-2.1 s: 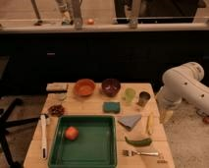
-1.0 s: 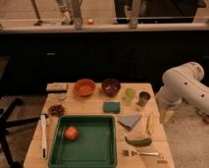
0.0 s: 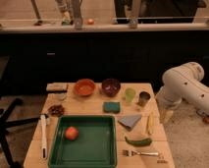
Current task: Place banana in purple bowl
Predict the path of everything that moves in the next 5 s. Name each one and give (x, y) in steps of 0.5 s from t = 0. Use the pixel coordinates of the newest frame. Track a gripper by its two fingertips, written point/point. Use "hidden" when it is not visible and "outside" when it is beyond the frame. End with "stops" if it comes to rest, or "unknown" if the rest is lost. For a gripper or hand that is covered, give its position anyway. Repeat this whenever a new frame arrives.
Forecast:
robot's right gripper: (162, 122)/(156, 99) (162, 122)/(156, 99) (162, 122)/(156, 99) (162, 122)/(156, 99) (157, 121)/(155, 98) (154, 121)/(158, 102) (150, 121)/(159, 104) (149, 123)/(159, 107) (150, 129)/(158, 112) (152, 133)/(159, 116) (150, 133)/(157, 117)

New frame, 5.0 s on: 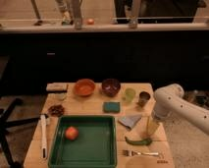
robot's right gripper: (150, 133)/(157, 117) (149, 134)/(157, 119) (149, 134)/(159, 120) (149, 134)/(158, 120) (148, 134)/(158, 120) (147, 134)/(157, 121) (147, 134)/(156, 120) (147, 134)/(157, 120) (146, 134)/(157, 120) (146, 132)/(156, 121) (150, 128)/(154, 124)

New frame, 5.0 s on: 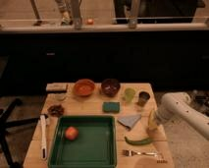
yellow banana: (151, 120) (146, 119) (145, 118) (143, 116) (142, 115) (136, 113) (130, 108) (121, 104) (122, 103) (123, 101) (123, 96)
gray folded cloth: (130, 122) (129, 122) (129, 122) (127, 122) (127, 122) (124, 122) stops
robot's right gripper: (150, 128)/(154, 124) (151, 127)/(152, 126) (150, 126)/(151, 125) (149, 123)/(150, 122) (148, 122)/(148, 121) (142, 119)/(143, 118) (138, 114)/(138, 113) (128, 110)/(128, 109) (128, 110)/(128, 109) (130, 107)/(131, 106) (131, 102)/(131, 101)

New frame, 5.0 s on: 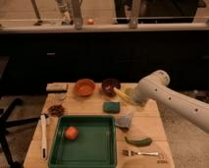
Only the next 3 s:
yellow banana: (123, 96) (120, 89) (118, 85) (116, 84) (114, 84) stops
robot's right gripper: (131, 102)/(131, 101) (129, 94)/(129, 92) (127, 90)/(127, 89) (124, 89)/(124, 87) (122, 87)/(122, 86) stops

